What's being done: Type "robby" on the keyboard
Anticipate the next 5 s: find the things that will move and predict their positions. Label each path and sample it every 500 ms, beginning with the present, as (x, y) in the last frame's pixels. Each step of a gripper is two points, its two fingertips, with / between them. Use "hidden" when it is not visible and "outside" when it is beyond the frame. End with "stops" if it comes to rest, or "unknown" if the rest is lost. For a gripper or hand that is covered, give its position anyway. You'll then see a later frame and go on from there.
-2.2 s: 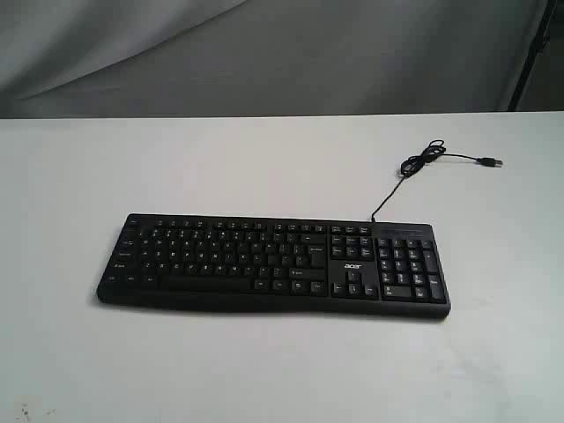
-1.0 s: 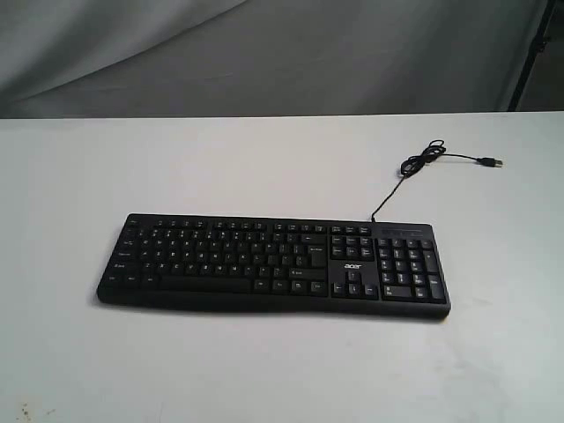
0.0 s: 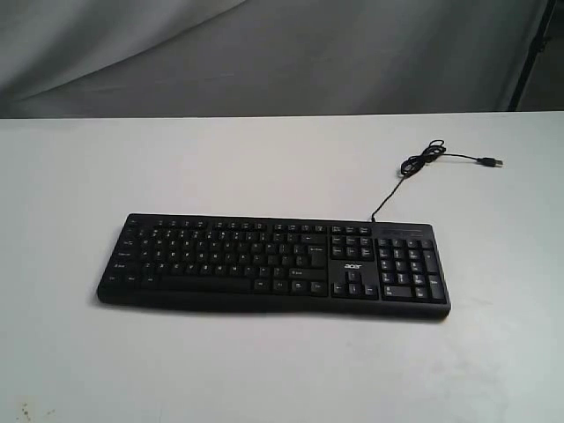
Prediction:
robot's right gripper: outside outside (294, 107)/(294, 107) (281, 113)/(281, 113) (212, 189)/(212, 189) (150, 232)/(150, 232) (157, 226)/(157, 226) (177, 221)/(177, 221) (177, 223)/(177, 223) (173, 219)/(173, 219) (179, 231)/(179, 231)

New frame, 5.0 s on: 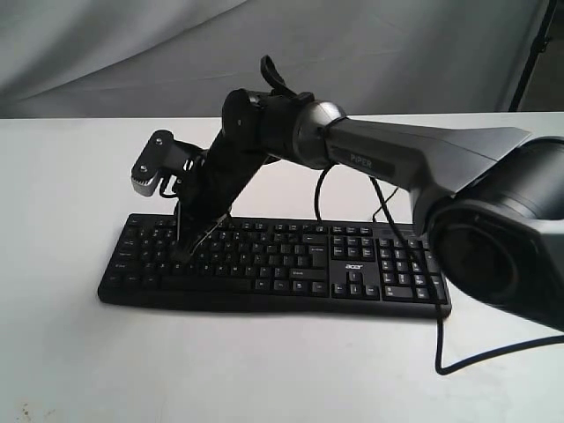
robot's right gripper: (179, 231)/(179, 231) (179, 231)/(179, 231) (179, 235)/(179, 235) (179, 235)/(179, 235) (180, 238)/(180, 238) (180, 240)/(180, 240) (203, 231)/(203, 231) (244, 229)/(244, 229) (246, 234)/(246, 234) (247, 236)/(247, 236) (249, 238)/(249, 238)

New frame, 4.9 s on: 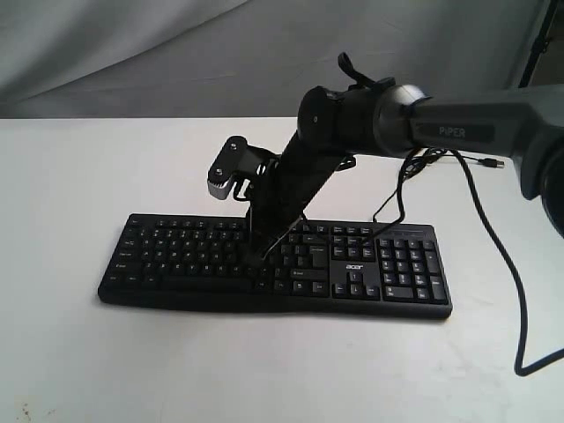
robot's right gripper: (248, 238)/(248, 238) (251, 243)/(251, 243) (252, 243)/(252, 243) (243, 230)/(243, 230) (200, 248)/(200, 248) (193, 254)/(193, 254) (196, 260)/(196, 260) (197, 261)/(197, 261) stops

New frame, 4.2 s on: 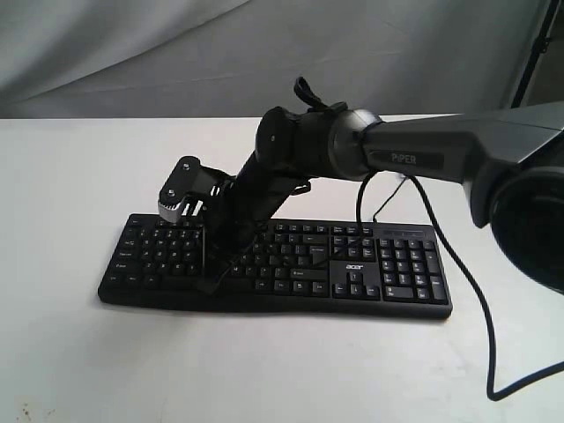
robot's right gripper: (199, 263)/(199, 263) (200, 264)/(200, 264) (200, 263)/(200, 263) (200, 258)/(200, 258) (200, 264)/(200, 264) (198, 258)/(198, 258) (204, 233)/(204, 233) (214, 230)/(214, 230) (214, 229)/(214, 229) (210, 230)/(210, 230) (212, 239)/(212, 239)

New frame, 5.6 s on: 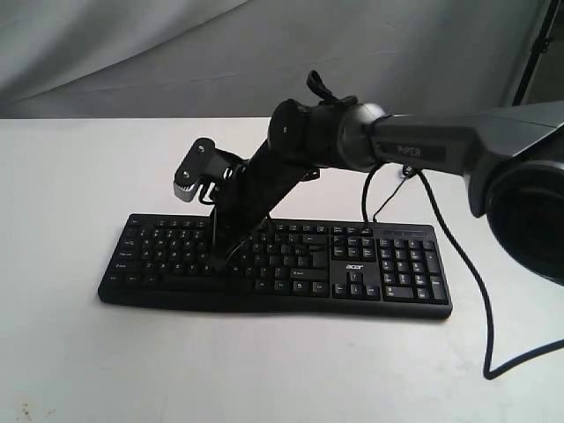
robot's right gripper: (210, 238)/(210, 238) (226, 144)/(226, 144) (335, 10)/(335, 10) outside (562, 89)/(562, 89) outside outside outside outside outside outside

